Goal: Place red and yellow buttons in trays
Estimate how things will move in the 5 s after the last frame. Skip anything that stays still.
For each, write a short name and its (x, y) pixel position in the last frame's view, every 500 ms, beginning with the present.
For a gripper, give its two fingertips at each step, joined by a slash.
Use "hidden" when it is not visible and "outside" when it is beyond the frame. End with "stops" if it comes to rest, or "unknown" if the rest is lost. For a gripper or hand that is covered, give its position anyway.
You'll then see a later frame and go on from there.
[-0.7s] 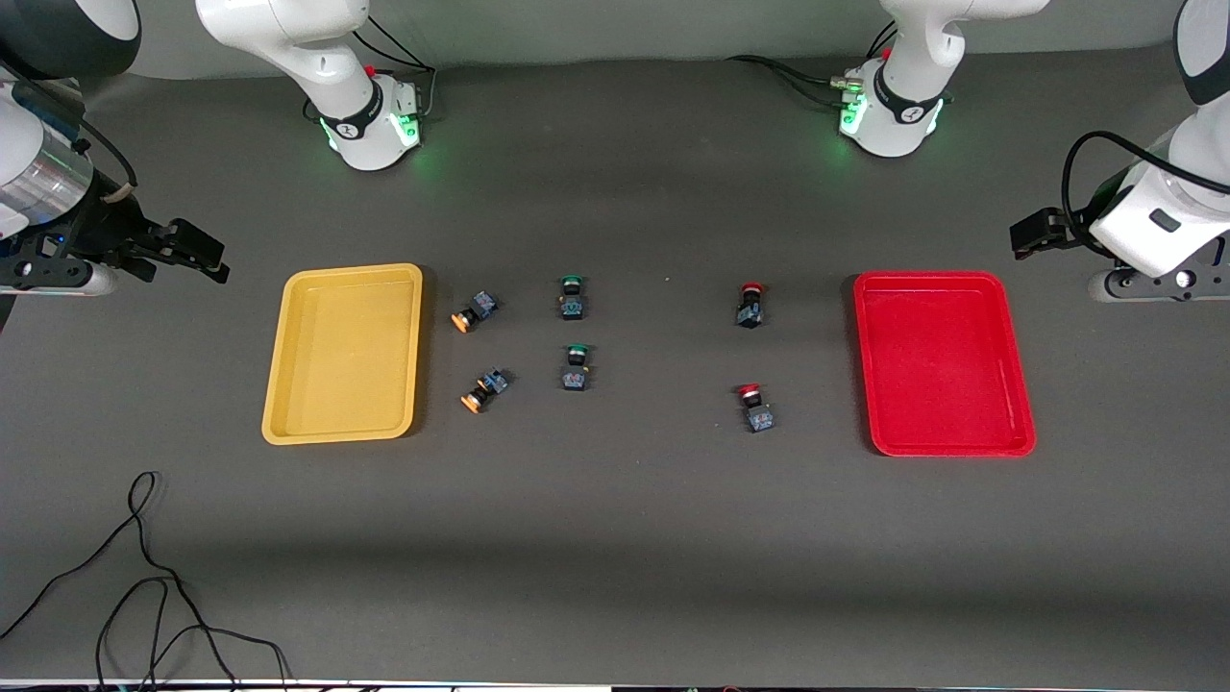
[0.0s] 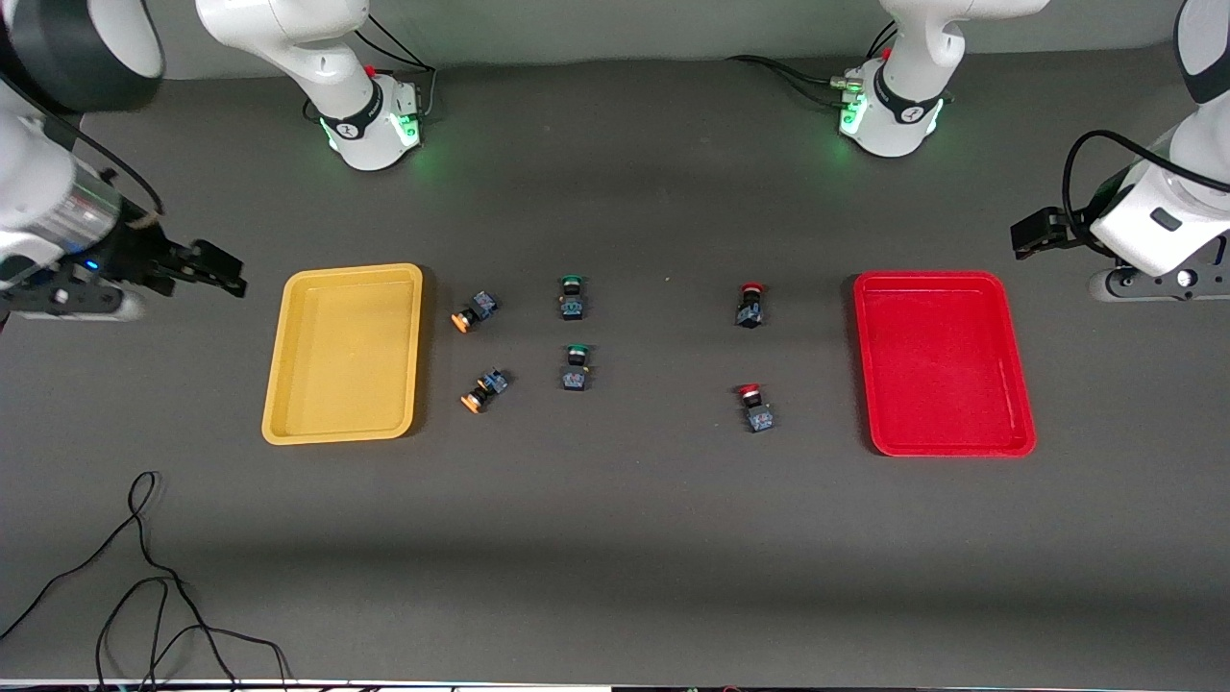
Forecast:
yellow button: (475, 311) (475, 311) (475, 311) (475, 311) (463, 319) (450, 326) (412, 324) (364, 317) hidden hidden hidden
red button: (751, 306) hidden hidden hidden hidden hidden hidden (919, 321) hidden hidden hidden
robot's left gripper: (1021, 252)/(1103, 248) (971, 255)/(1049, 254) (803, 314)/(865, 314) (742, 315)/(792, 316) (727, 314)/(763, 315) (744, 310)/(761, 310) (856, 298)/(877, 299) (912, 326)/(930, 329) (902, 318)/(948, 326) (783, 359)/(841, 354) (736, 423)/(785, 412)
robot's right gripper: (178, 291)/(244, 292) (335, 329)/(384, 348) (428, 319)/(464, 347) (458, 300)/(490, 332) (471, 303)/(487, 320) (461, 319)/(475, 335) (350, 332)/(366, 347) (347, 311)/(363, 326) (334, 311)/(363, 338) (360, 352)/(397, 384) (455, 360)/(492, 393)

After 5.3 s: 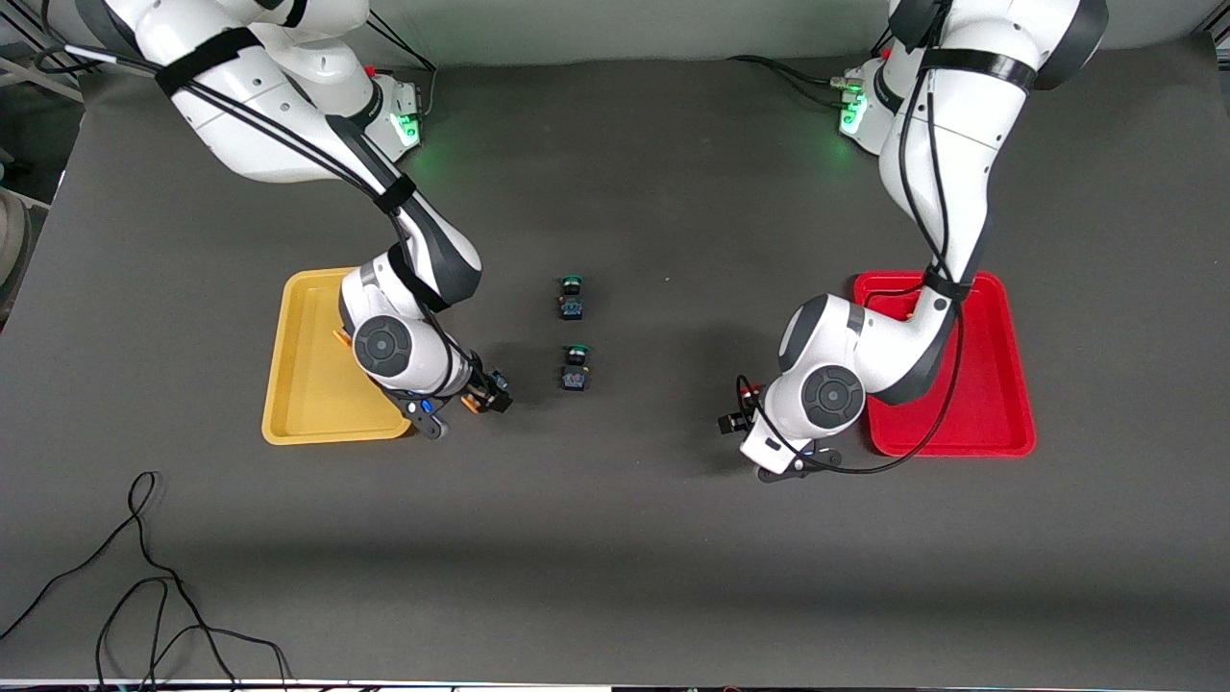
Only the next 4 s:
yellow button: (484, 390) (457, 391) (429, 392) (400, 392) (370, 392) (356, 392) stops
red button: (757, 408) (761, 364) (766, 321) (845, 317) (948, 324) (989, 336) (976, 355) (964, 373) (957, 383)
robot's left gripper: (734, 425)/(782, 413) (740, 414)/(762, 409) (758, 345)/(783, 340) (839, 265)/(868, 262) (979, 301)/(1009, 304) (959, 353)/(985, 357) (959, 373)/(982, 378) (943, 359)/(997, 373) (957, 292)/(1028, 300)
robot's right gripper: (469, 364)/(504, 397) (482, 369)/(505, 390) (459, 378)/(472, 390) (341, 374)/(354, 385) (355, 378)/(368, 388) (342, 375)/(367, 397) (263, 373)/(306, 399) (166, 347)/(227, 356) (145, 297)/(211, 299)

